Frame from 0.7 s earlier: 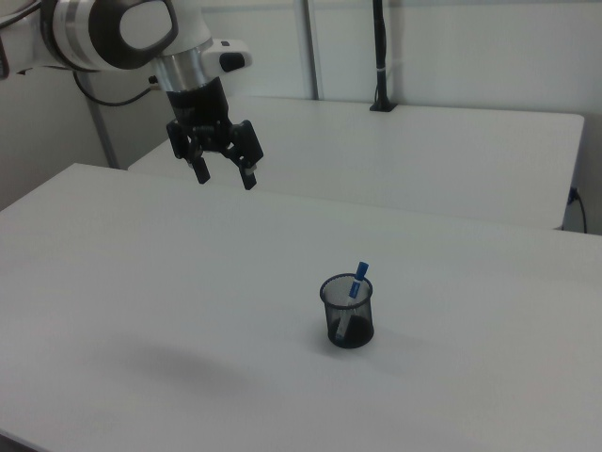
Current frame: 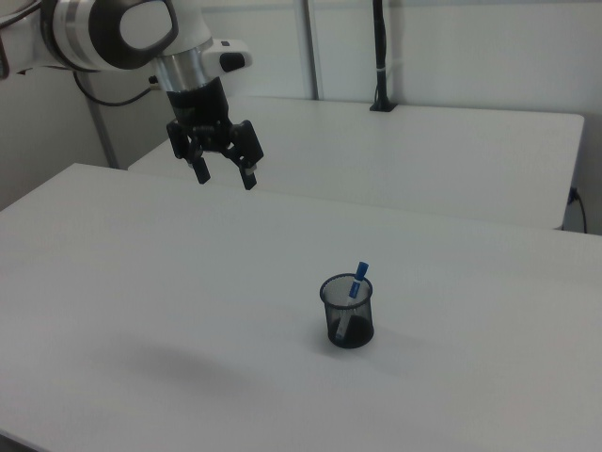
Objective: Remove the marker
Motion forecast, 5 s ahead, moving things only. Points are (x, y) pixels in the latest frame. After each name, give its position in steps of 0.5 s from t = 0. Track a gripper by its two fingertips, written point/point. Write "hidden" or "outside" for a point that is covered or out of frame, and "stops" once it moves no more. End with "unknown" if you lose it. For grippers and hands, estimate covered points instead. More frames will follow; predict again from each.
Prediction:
blue and white marker: (352, 301) (352, 301) (352, 301) (352, 301) (352, 301) (353, 293) (355, 283) (357, 273) (311, 267) (252, 263) (230, 286)
gripper: (251, 186)/(209, 181) (268, 193)/(221, 191) (333, 214)/(287, 212) (369, 251)/(329, 242) (374, 264)/(346, 255) (373, 266)/(355, 261) (373, 269)/(356, 264) (372, 256)/(364, 254) (348, 182)/(340, 180) (271, 219)/(263, 217) (240, 268)/(232, 266)

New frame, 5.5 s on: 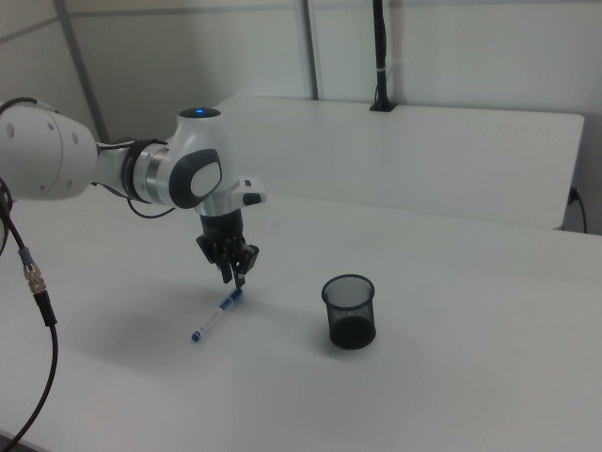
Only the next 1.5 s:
gripper: (241, 285)/(231, 282) (253, 271)/(220, 259) (239, 201)/(205, 189) (216, 186)/(181, 172)

